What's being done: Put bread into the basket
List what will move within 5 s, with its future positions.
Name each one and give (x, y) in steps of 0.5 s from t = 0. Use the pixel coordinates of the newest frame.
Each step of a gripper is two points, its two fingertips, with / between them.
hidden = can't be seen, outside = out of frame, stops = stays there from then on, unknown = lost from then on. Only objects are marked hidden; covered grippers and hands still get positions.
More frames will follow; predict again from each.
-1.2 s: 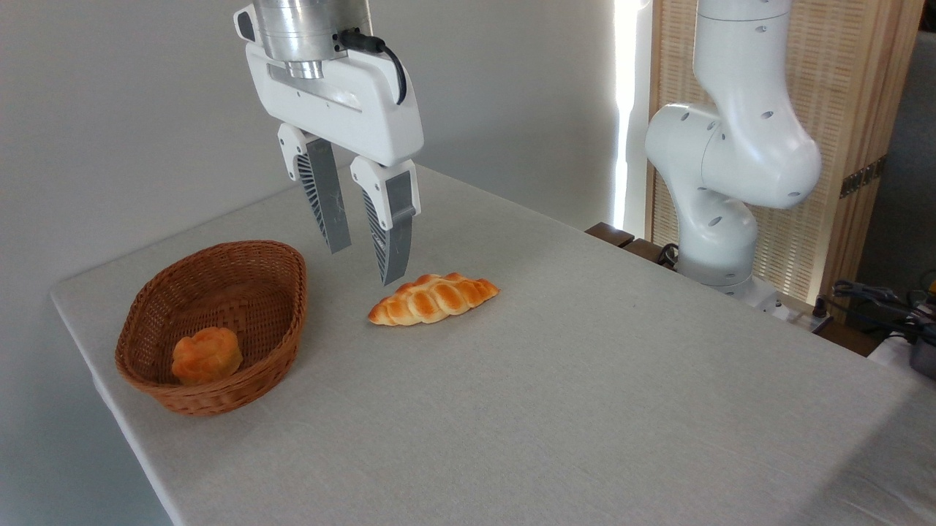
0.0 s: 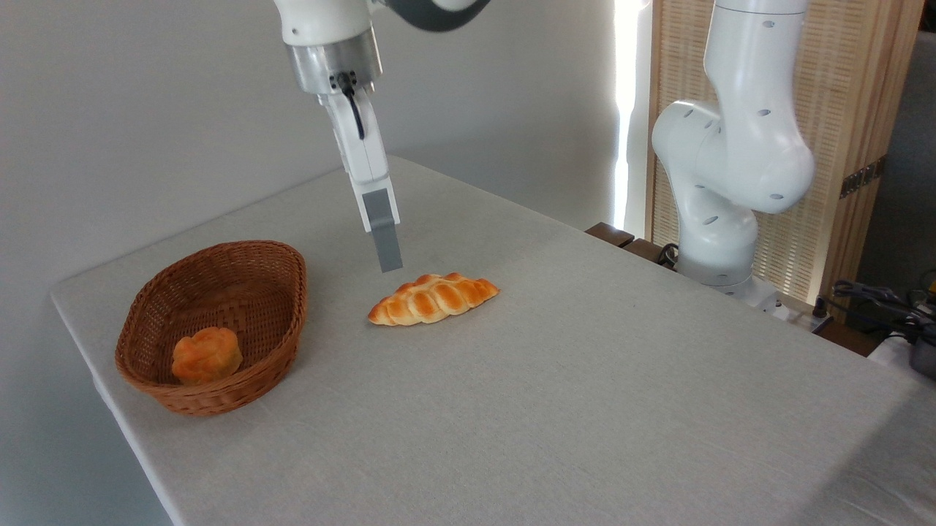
long braided bread: (433, 300) (433, 300) (433, 300) (433, 300) (433, 298) (414, 281) (348, 249) (226, 254) (214, 278) (219, 306) (222, 319)
white robot gripper with gray fingers: (386, 243)/(392, 270) (420, 265)/(427, 297) (426, 269)/(433, 308) (426, 279)/(434, 317) (423, 288)/(430, 321) (406, 278)/(410, 299) (340, 246)/(348, 265) (212, 247)/(235, 270) (195, 251)/(222, 283) (190, 247)/(220, 288) (232, 246)/(267, 286)

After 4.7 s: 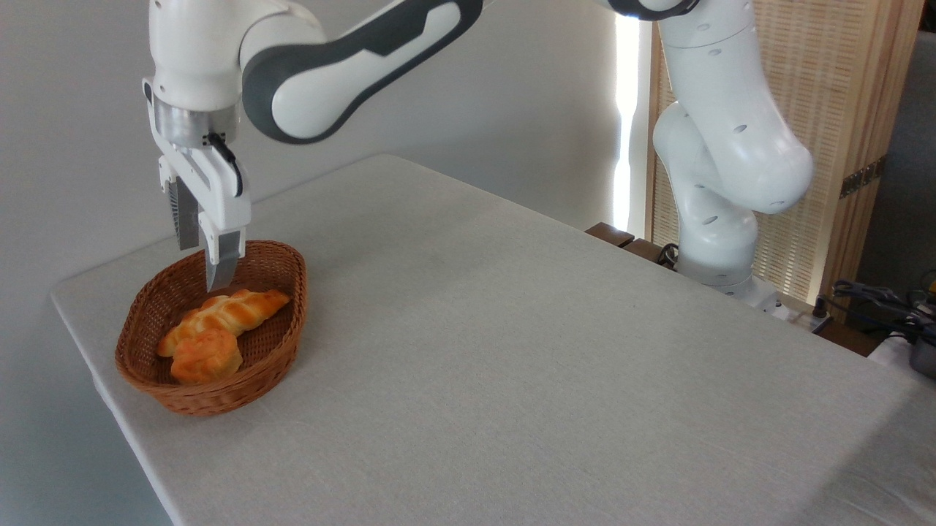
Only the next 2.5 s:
white robot gripper with gray fingers: (189, 247)/(218, 289) (260, 246)/(300, 284) (332, 244)/(383, 279) (345, 242)/(397, 276) stops

